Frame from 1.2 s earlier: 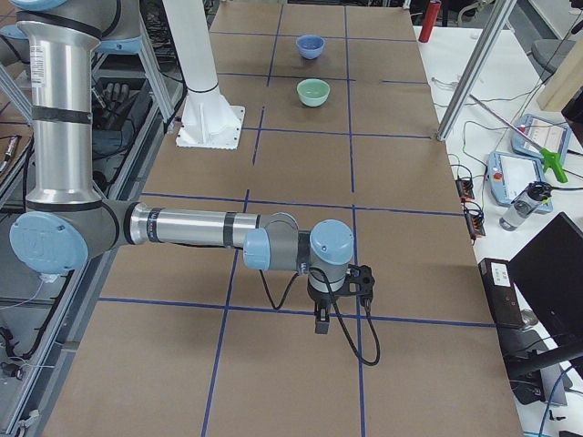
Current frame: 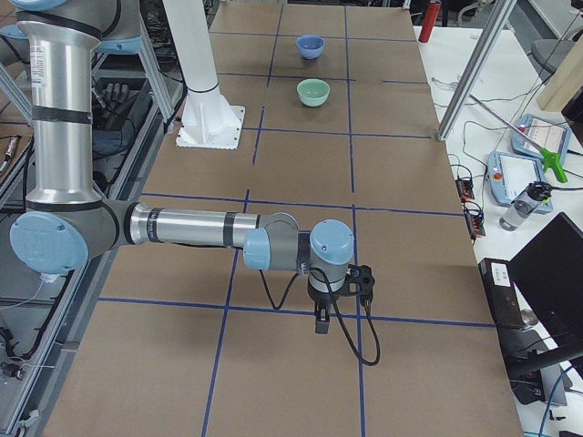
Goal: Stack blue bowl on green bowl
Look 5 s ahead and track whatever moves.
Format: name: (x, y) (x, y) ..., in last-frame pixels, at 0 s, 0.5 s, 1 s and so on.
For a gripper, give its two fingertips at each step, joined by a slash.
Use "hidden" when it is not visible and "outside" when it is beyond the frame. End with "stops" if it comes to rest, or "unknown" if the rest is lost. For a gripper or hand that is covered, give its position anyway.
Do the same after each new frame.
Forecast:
blue bowl: (311, 46) (311, 46) (311, 46) (311, 46) (313, 44) (315, 44) (318, 53) (317, 69) (316, 81) (315, 84) (314, 86)
left gripper: outside (316, 25)/(316, 21) (314, 32)/(314, 29) (312, 40)/(312, 37) (314, 37)/(314, 34) (315, 36)/(315, 34) (315, 43)/(315, 41) (313, 59)/(313, 57) (312, 71)/(312, 69) stops

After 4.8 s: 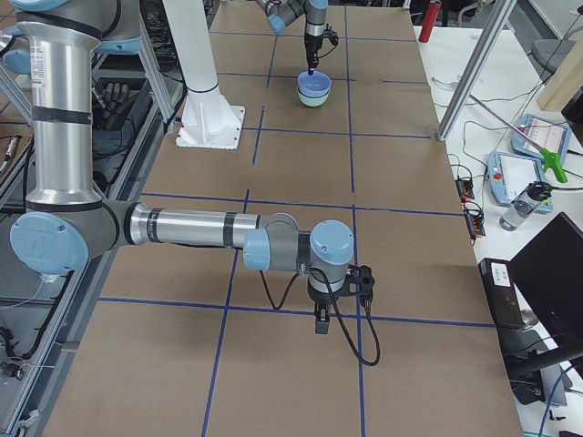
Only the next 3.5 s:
left gripper: (311, 75)/(311, 73) (313, 75)/(313, 71) (317, 58)/(317, 54) (322, 28)/(322, 24) outside outside outside outside

